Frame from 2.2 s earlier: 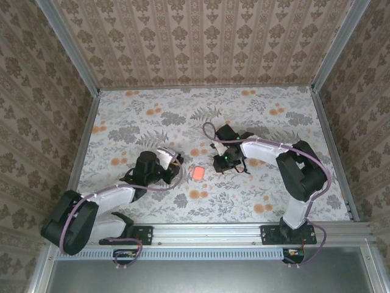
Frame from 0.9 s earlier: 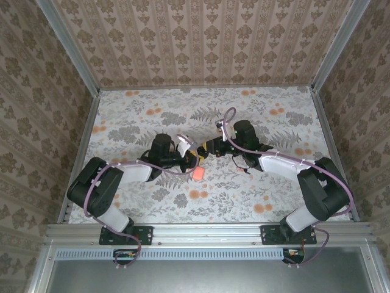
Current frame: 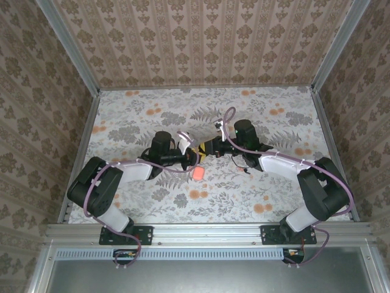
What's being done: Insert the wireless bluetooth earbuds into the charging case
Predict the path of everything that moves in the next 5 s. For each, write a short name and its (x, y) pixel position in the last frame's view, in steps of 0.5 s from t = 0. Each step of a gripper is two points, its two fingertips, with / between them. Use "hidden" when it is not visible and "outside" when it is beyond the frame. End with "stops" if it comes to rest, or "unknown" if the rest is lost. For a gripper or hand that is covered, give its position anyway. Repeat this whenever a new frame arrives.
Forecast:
black charging case: (202, 150) (202, 150) (202, 150) (202, 149) (202, 149) (201, 152) (201, 155) (201, 157) stops
robot's left gripper: (203, 153)/(204, 155) (204, 154)/(205, 156) (203, 155)/(205, 157) (203, 154)/(204, 156) (203, 152)/(204, 154) (203, 157)/(205, 160) (200, 161)/(201, 163) (197, 160)/(199, 163) stops
robot's right gripper: (202, 145)/(203, 144) (201, 147)/(202, 146) (200, 149)/(203, 147) (199, 151)/(202, 148) (202, 144)/(207, 140) (217, 150)/(223, 147) (239, 163)/(246, 162) (247, 169)/(255, 166) (245, 173)/(253, 169) (243, 168)/(250, 164) (244, 165)/(251, 162)

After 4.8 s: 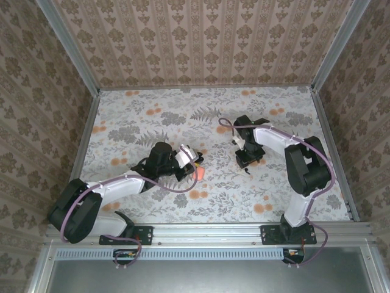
black charging case: (199, 157) (199, 157) (199, 157) (199, 155) (200, 154) (205, 156) (207, 150) (207, 147) (207, 145) stops
black earbud: (247, 172) (247, 172) hidden hidden hidden hidden hidden hidden hidden hidden (209, 144)
robot's left gripper: (196, 161)/(197, 164) (196, 161)/(197, 164) (196, 161)/(197, 164) (195, 161)/(197, 164) (196, 158)/(198, 161) (202, 161)/(203, 163) (205, 154)/(207, 157) (207, 151)/(208, 153) (207, 149)/(209, 151) stops
robot's right gripper: (244, 166)/(251, 162) (244, 170)/(251, 166) (244, 171)/(249, 169) (245, 172)/(247, 170) (235, 162)/(238, 162) (222, 148)/(225, 148) (214, 142)/(216, 141) (210, 142)/(212, 142) (210, 142)/(212, 142) (209, 142)/(212, 141) (209, 143)/(215, 140)

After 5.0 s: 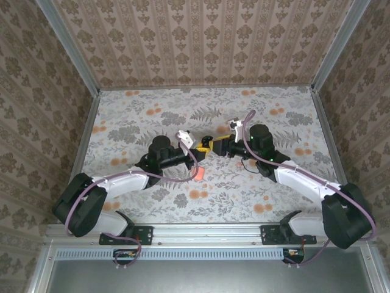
black charging case: (207, 142) (209, 144) (210, 148) (210, 149) (210, 149) (210, 151) (210, 152) (210, 152) (212, 154) (228, 154) (246, 152)
robot's left gripper: (207, 146)/(209, 149) (209, 148)/(210, 151) (209, 152)/(210, 155) (209, 153)/(210, 156) (209, 154)/(210, 157) (209, 154)/(210, 157) (209, 154)/(210, 157) (209, 154)/(210, 157) (209, 154)/(210, 158) (203, 141)/(212, 161) (192, 147)/(206, 160)
robot's right gripper: (209, 143)/(215, 140) (220, 142)/(229, 134) (224, 158)/(230, 139) (218, 162)/(221, 144) (211, 161)/(210, 146) (215, 161)/(214, 148) (220, 157)/(220, 144) (214, 157)/(213, 148) (214, 155)/(213, 152) (228, 153)/(228, 151) (249, 153)/(250, 151)

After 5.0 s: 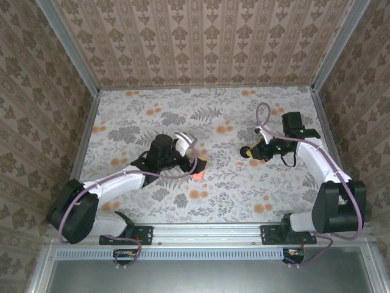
black charging case: (246, 152) (251, 153) (253, 156) (253, 159) (253, 159) (253, 159) hidden hidden hidden hidden hidden
robot's left gripper: (193, 146)/(206, 160) (192, 152)/(206, 164) (192, 154)/(206, 165) (193, 153)/(207, 165) (194, 155)/(209, 165) (194, 162)/(203, 164) (189, 171)/(203, 174) (192, 172)/(205, 176) (193, 174)/(205, 178) (194, 175)/(203, 178) (192, 175)/(200, 178)
robot's right gripper: (248, 152)/(249, 151) (253, 154)/(255, 153) (254, 155)/(256, 155) (254, 158)/(257, 157) (254, 157)/(261, 155) (251, 142)/(260, 140) (236, 153)/(245, 150) (240, 159)/(250, 156) (241, 159)/(251, 156) (242, 159)/(252, 157) (245, 159)/(255, 159)

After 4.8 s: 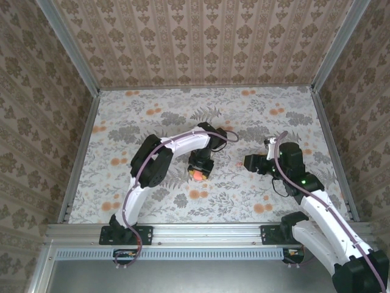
pink charging case: (198, 174) (195, 172) (202, 172) (206, 173) (207, 173) (207, 173) (209, 170) (212, 165) (218, 162) (217, 170) (216, 171)
robot's left gripper: (194, 175)/(202, 178) (192, 171)/(199, 176) (198, 172)/(201, 180) (203, 173)/(205, 181) (204, 173)/(205, 181) (204, 173)/(206, 180) (203, 171)/(205, 180) (202, 153)/(208, 171) (199, 146)/(203, 159) (207, 159)/(206, 173) (214, 166)/(212, 175)
robot's right gripper: (244, 158)/(254, 157) (239, 163)/(250, 163) (231, 161)/(238, 163) (222, 169)/(227, 172) (212, 171)/(216, 174) (207, 173)/(210, 175) (207, 173)/(208, 174) (213, 167)/(215, 167) (222, 164)/(223, 162) (222, 175)/(222, 172) (221, 175)/(220, 171)

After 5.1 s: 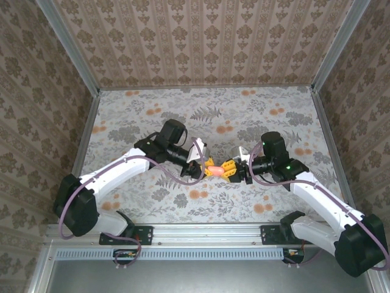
pink charging case: (216, 171) (214, 170) (209, 168) (209, 168) (209, 167) (208, 165) stops
robot's left gripper: (214, 168)/(212, 175) (210, 169)/(210, 173) (205, 168)/(205, 171) (204, 167)/(205, 171) (205, 167)/(205, 171) (204, 160)/(205, 172) (200, 157)/(201, 171) (203, 163)/(203, 173) (205, 163)/(205, 172) (206, 165)/(205, 170) (206, 164)/(206, 168)
robot's right gripper: (221, 175)/(220, 171) (223, 176)/(223, 164) (220, 174)/(221, 159) (213, 174)/(213, 162) (210, 171)/(210, 164) (210, 169)/(210, 164) (209, 168)/(209, 164) (209, 168)/(208, 163) (208, 167)/(207, 163) (208, 168)/(207, 161) (210, 165)/(210, 156)

